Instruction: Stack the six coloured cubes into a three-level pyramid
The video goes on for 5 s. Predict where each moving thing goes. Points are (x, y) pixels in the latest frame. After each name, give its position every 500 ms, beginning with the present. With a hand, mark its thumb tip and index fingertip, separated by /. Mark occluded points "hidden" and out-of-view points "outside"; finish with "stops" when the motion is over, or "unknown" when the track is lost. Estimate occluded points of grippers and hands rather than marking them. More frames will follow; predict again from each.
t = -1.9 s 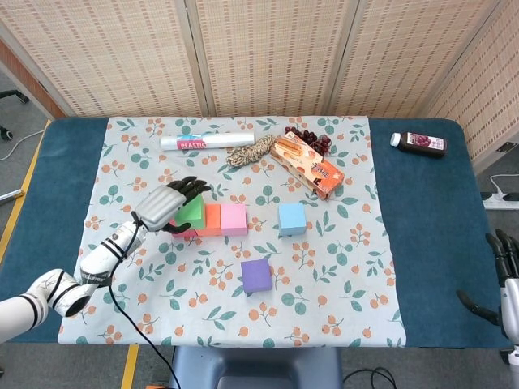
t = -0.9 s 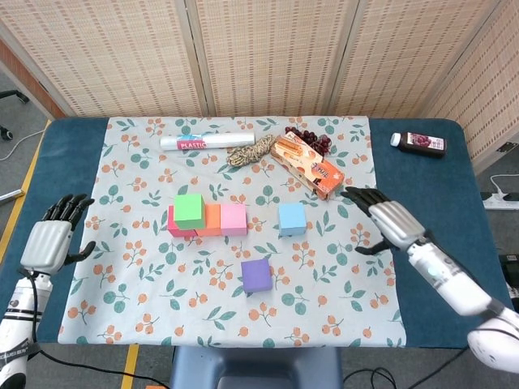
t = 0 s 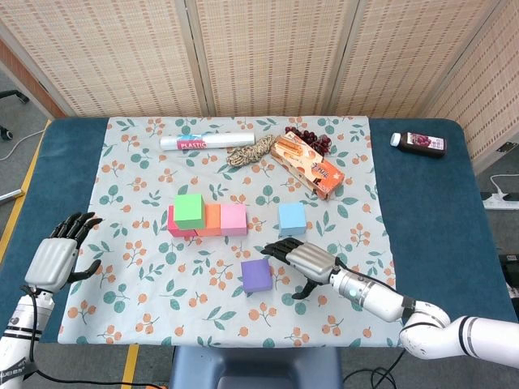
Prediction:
purple cube: (256, 276) (256, 276) (256, 277) (256, 237) (244, 211) (230, 209) (227, 207) (227, 208) (226, 208) (223, 208) (220, 209)
left robot hand: (98, 262)/(101, 220) (101, 264)/(103, 222) (100, 264)/(103, 221) (111, 267)/(118, 225) (111, 267)/(117, 224) (108, 267)/(113, 225) (107, 267)/(111, 226) (106, 268)/(109, 227) (105, 270)/(108, 228) stops
right robot hand: (294, 296)/(262, 252) (277, 293)/(248, 251) (272, 291)/(251, 259) (270, 255)/(251, 219) (259, 228)/(242, 193) (243, 223)/(227, 191) (237, 221)/(219, 186) (237, 221)/(218, 182) (236, 218)/(221, 189) (231, 219)/(220, 189) (228, 220)/(219, 190)

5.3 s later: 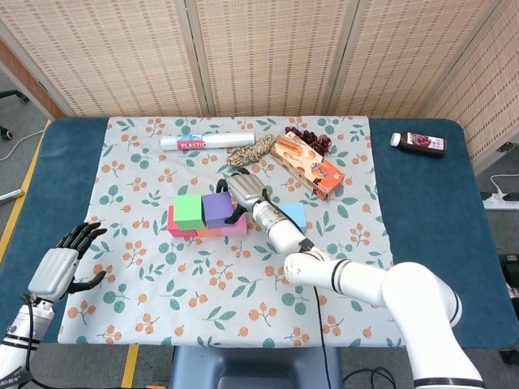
left robot hand: (103, 273)/(105, 230) (103, 274)/(105, 231) (103, 274)/(105, 231) (104, 274)/(106, 232) (105, 274)/(107, 232) (105, 275)/(107, 232) (105, 275)/(107, 233) (105, 275)/(106, 233) (105, 276)/(107, 233) (119, 265)/(125, 223) (137, 255)/(148, 212)
right robot hand: (226, 221)/(218, 190) (225, 221)/(217, 190) (224, 220)/(216, 190) (223, 221)/(216, 191) (224, 221)/(218, 191) (224, 222)/(219, 192) (223, 222)/(218, 192) (222, 222)/(218, 191) (222, 223)/(214, 177) (237, 216)/(229, 165) (252, 208)/(244, 155)

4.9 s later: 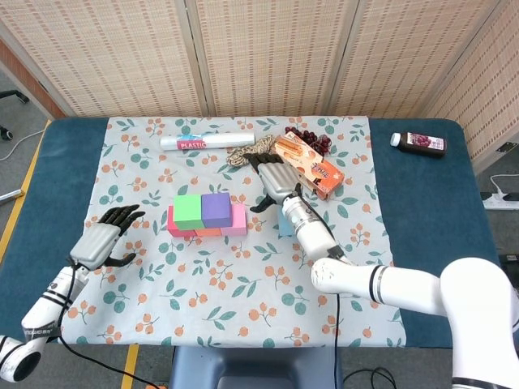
left robot hand: (134, 255)/(144, 213) (149, 252)/(164, 210) (155, 252)/(170, 211) (158, 250)/(172, 211) (161, 250)/(174, 210) (159, 250)/(174, 210) (158, 248)/(173, 209) (157, 247)/(173, 207) (146, 249)/(160, 209) (131, 257)/(142, 215) (135, 261)/(146, 220)
right robot hand: (251, 209)/(244, 156) (253, 206)/(246, 153) (242, 210)/(236, 158) (237, 210)/(230, 160) (235, 211)/(229, 160) (233, 211)/(227, 160) (232, 212)/(226, 161) (232, 212)/(226, 162) (242, 217)/(234, 166) (258, 231)/(246, 180) (264, 246)/(250, 199)

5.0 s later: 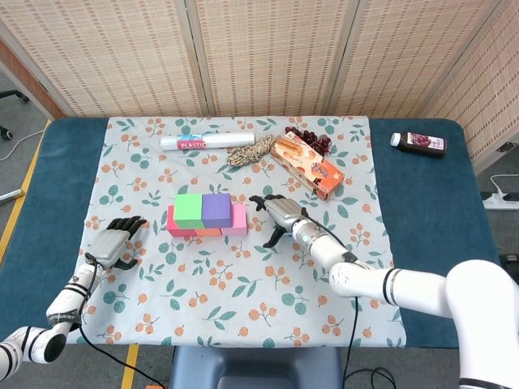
light blue cube: hidden (292, 219) (292, 219) (292, 219) (292, 219) (292, 219) (292, 219) (292, 219) (290, 217) (269, 203) (227, 201)
left robot hand: (135, 261)/(146, 220) (144, 261)/(155, 221) (153, 263)/(165, 224) (156, 262)/(167, 224) (153, 262)/(166, 223) (140, 260)/(151, 220) (121, 261)/(126, 217) (119, 262)/(122, 217) (121, 264)/(125, 219) (127, 271)/(134, 226) (121, 265)/(126, 221)
right robot hand: (264, 246)/(250, 199) (254, 248)/(240, 203) (251, 248)/(238, 202) (251, 247)/(238, 201) (252, 246)/(239, 199) (271, 239)/(255, 190) (308, 234)/(289, 188) (305, 236)/(286, 199) (299, 231)/(286, 199) (279, 218)/(266, 183) (238, 216)/(224, 179)

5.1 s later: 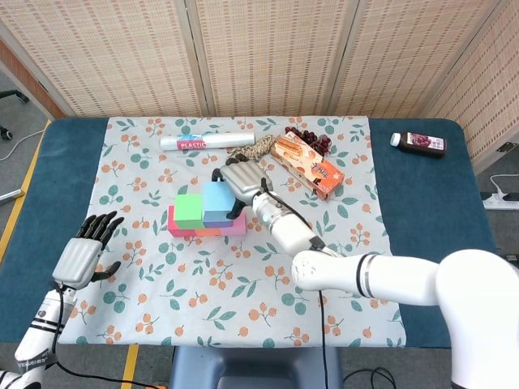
light blue cube: (218, 201) (202, 199) (195, 199) (192, 200) (194, 201) (196, 201) stops
left robot hand: (119, 263)/(123, 219) (114, 267)/(116, 222) (114, 269)/(116, 224) (113, 270)/(115, 224) (114, 270)/(117, 224) (114, 270)/(117, 224) (114, 270)/(117, 224) (114, 270)/(117, 224) (122, 265)/(127, 220) (140, 260)/(150, 218) (144, 261)/(158, 220)
right robot hand: (229, 216)/(214, 179) (212, 212)/(197, 177) (206, 214)/(191, 177) (204, 215)/(188, 178) (205, 216)/(191, 179) (207, 216)/(192, 179) (208, 215)/(192, 175) (208, 216)/(188, 167) (218, 216)/(197, 163) (271, 224)/(248, 174) (295, 238)/(267, 194)

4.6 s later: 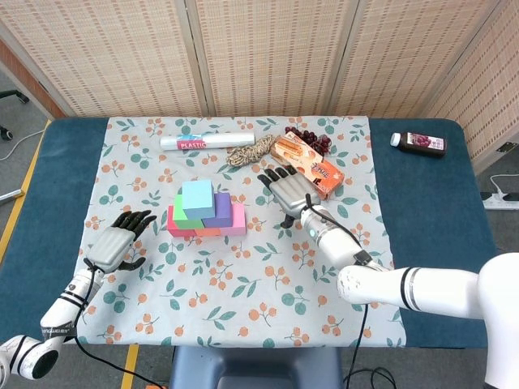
left robot hand: (144, 259)/(156, 217) (144, 262)/(158, 220) (145, 259)/(159, 218) (152, 258)/(167, 218) (157, 257)/(171, 217) (159, 256)/(172, 219) (162, 255)/(174, 218) (161, 256)/(173, 218) (155, 258)/(169, 219) (142, 261)/(155, 220) (142, 263)/(154, 224)
right robot hand: (283, 225)/(259, 177) (298, 241)/(269, 199) (281, 243)/(252, 202) (267, 248)/(239, 206) (266, 250)/(238, 208) (262, 250)/(235, 208) (259, 250)/(233, 207) (260, 251)/(232, 207) (269, 247)/(243, 203) (292, 239)/(270, 193) (294, 246)/(272, 202)

